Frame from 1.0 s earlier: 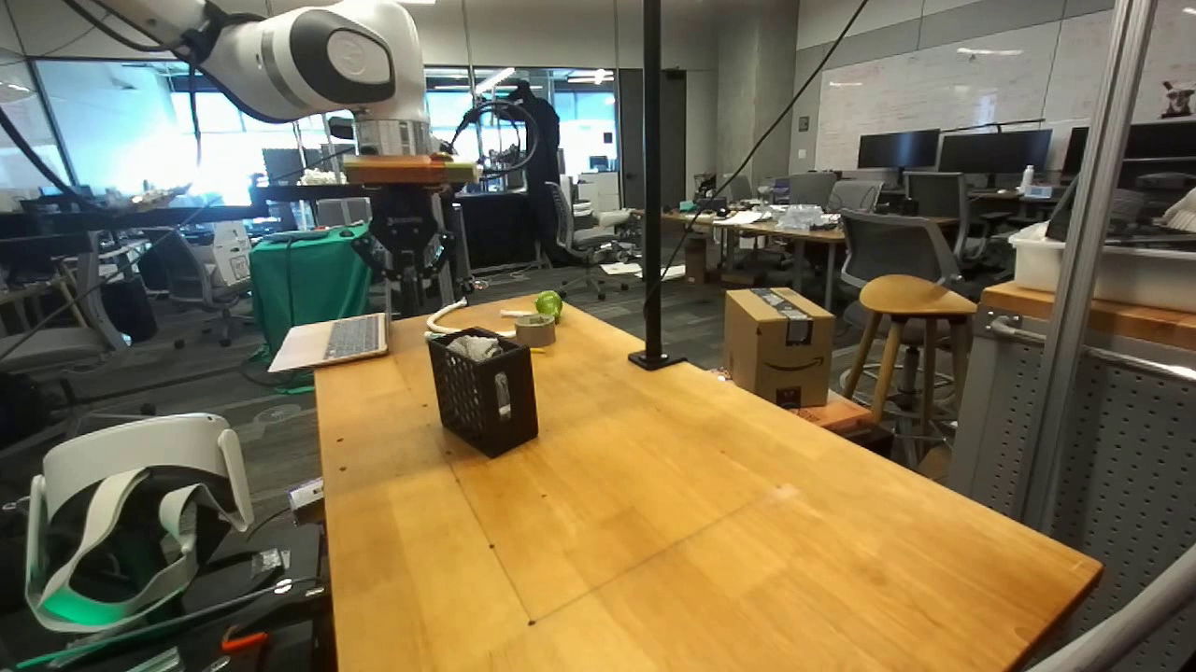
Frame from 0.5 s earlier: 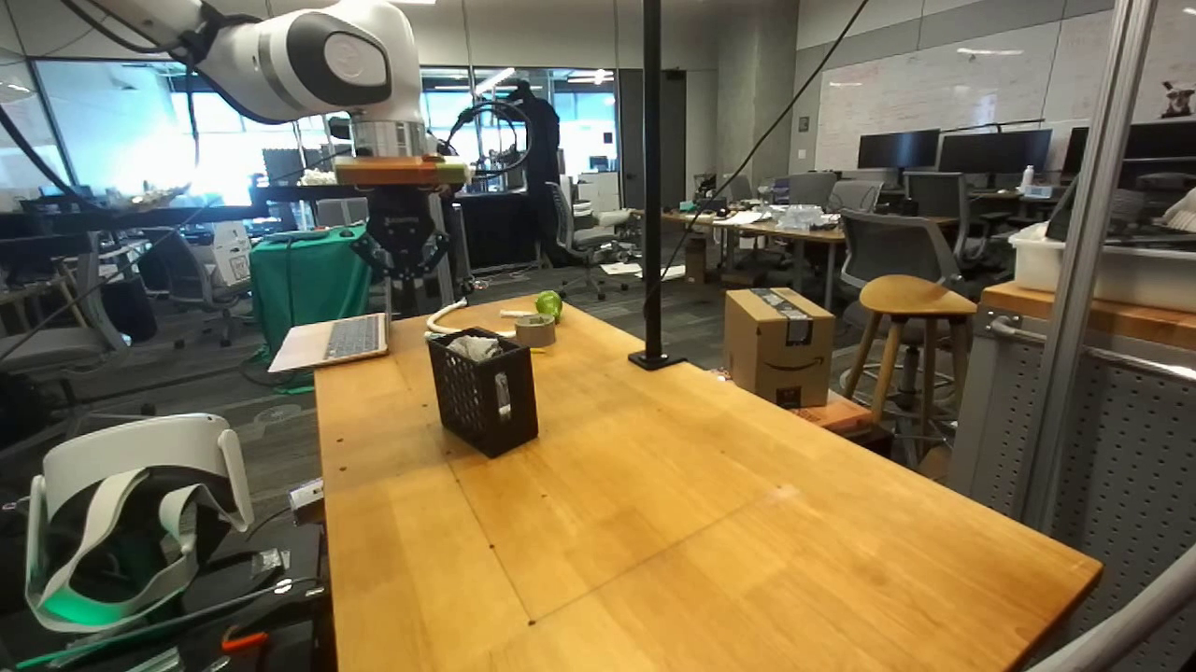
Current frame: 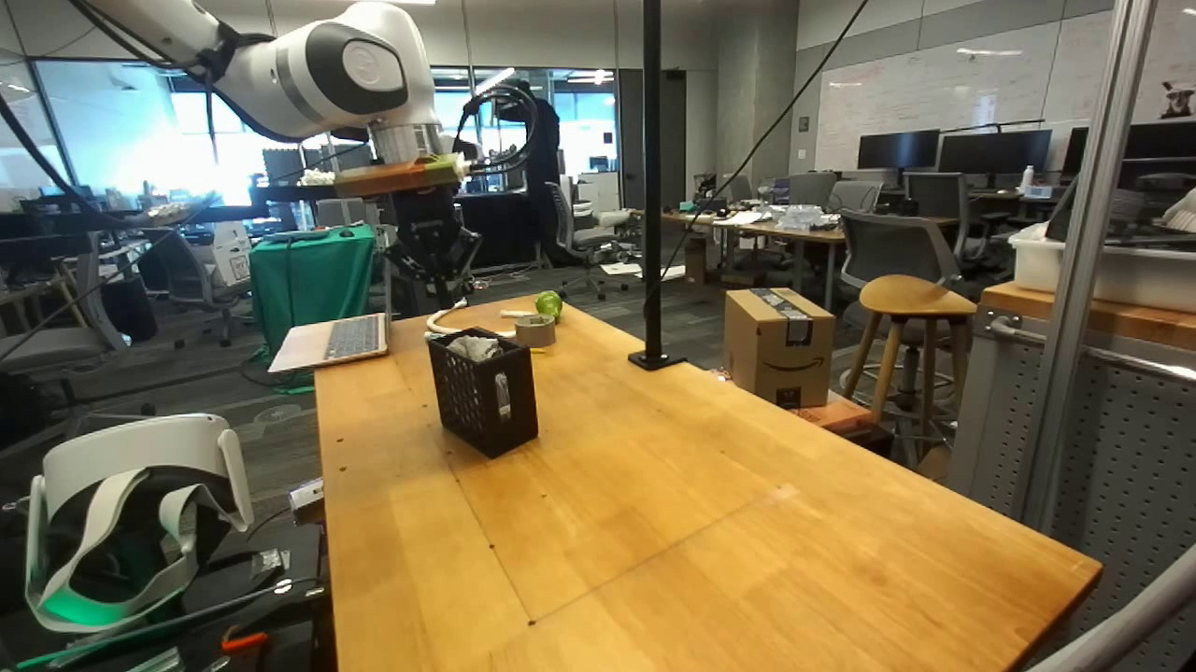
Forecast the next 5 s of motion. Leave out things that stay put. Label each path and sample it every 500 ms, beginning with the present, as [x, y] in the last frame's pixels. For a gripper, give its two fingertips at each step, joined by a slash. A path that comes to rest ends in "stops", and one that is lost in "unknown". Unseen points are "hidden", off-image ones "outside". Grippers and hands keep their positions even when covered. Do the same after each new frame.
gripper: [450, 307]/[449, 307] [452, 319]/[451, 319] [460, 317]/[440, 318] [456, 319]/[443, 320] [449, 329]/[449, 329] [482, 316]/[482, 316] [498, 303]/[498, 303] [485, 315]/[485, 314] [481, 331]/[481, 331] [487, 353]/[486, 353] [503, 362]/[503, 362]

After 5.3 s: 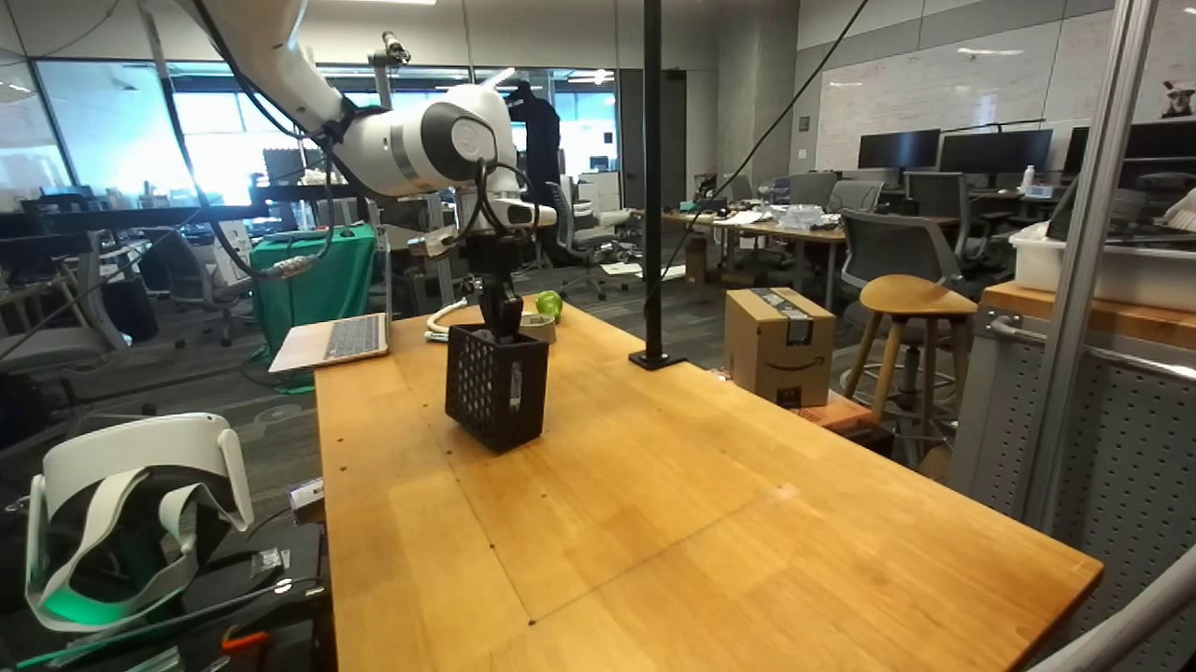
black perforated basket: [495, 386] [493, 385] [493, 385] [493, 383] [493, 383] [493, 383] [496, 380] [504, 377] [518, 373] [534, 368] [540, 366]
crumpled grey cloth: [493, 360] [491, 358] [490, 357] [490, 355] [490, 355] [490, 363] [494, 368] [502, 367] [516, 364] [531, 355] [536, 347]
gripper: [507, 361]/[507, 361] [503, 363]/[502, 363] [497, 353]/[497, 353] [478, 348]/[478, 348] [480, 352]/[480, 352] [488, 369]/[488, 369] [494, 375]/[494, 375] [503, 382]/[503, 381] [518, 380]/[518, 380] [536, 368]/[536, 368] [543, 339]/[543, 338]

